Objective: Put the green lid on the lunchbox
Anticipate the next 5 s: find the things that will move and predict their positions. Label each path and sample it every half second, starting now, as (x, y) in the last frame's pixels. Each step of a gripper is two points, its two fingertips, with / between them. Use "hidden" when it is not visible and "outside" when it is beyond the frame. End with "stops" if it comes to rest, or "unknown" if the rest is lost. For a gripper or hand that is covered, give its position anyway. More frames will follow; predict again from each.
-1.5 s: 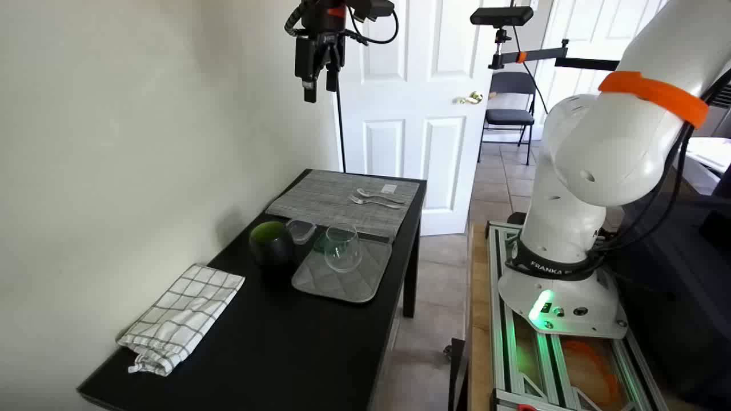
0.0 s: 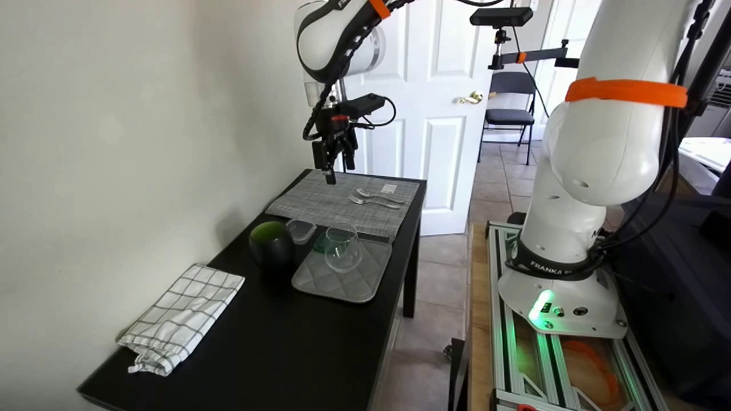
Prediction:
gripper: (351, 169)/(334, 183) (347, 192)/(333, 205) (345, 208)/(333, 219) (339, 217)/(329, 226) (335, 224)/(324, 232) (332, 232)/(326, 238) (329, 233)/(327, 234) (326, 231)/(326, 232) (325, 230)/(324, 230) (326, 226)/(321, 231) (323, 225)/(318, 235)

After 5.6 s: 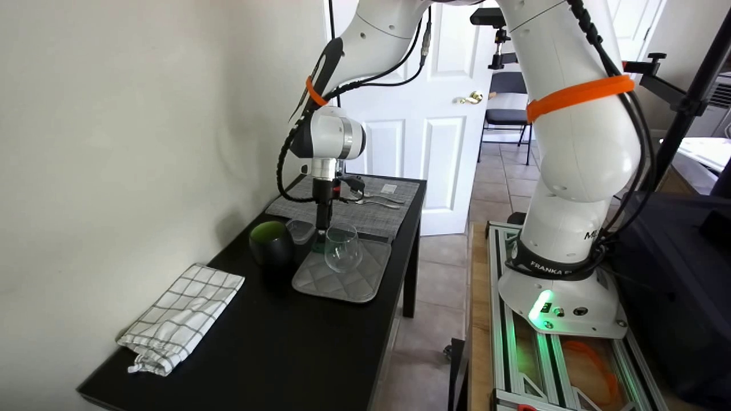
green lid: (327, 243) (327, 244) (329, 245) (329, 242) (329, 240) (327, 227) (323, 212) (318, 208) (311, 211) (303, 217) (301, 220)
gripper: (326, 234)/(323, 242) (327, 236)/(326, 243) (330, 236)/(329, 239) (331, 235)/(331, 235) (332, 233)/(332, 233) (329, 223)/(329, 224) (325, 205)/(325, 205) (325, 200)/(325, 201) (317, 203)/(316, 203) (306, 209)/(306, 210) (303, 213)/(303, 213)

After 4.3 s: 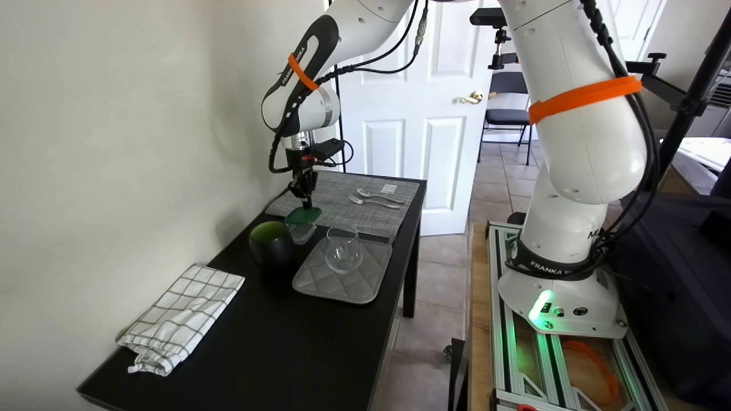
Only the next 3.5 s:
gripper: (309, 207)/(309, 207) (303, 212)/(303, 213) (302, 213)/(301, 213) (301, 215)/(301, 216) (302, 216)/(302, 217) (304, 216)/(303, 217) (307, 210)/(298, 220) (300, 189)/(286, 204)

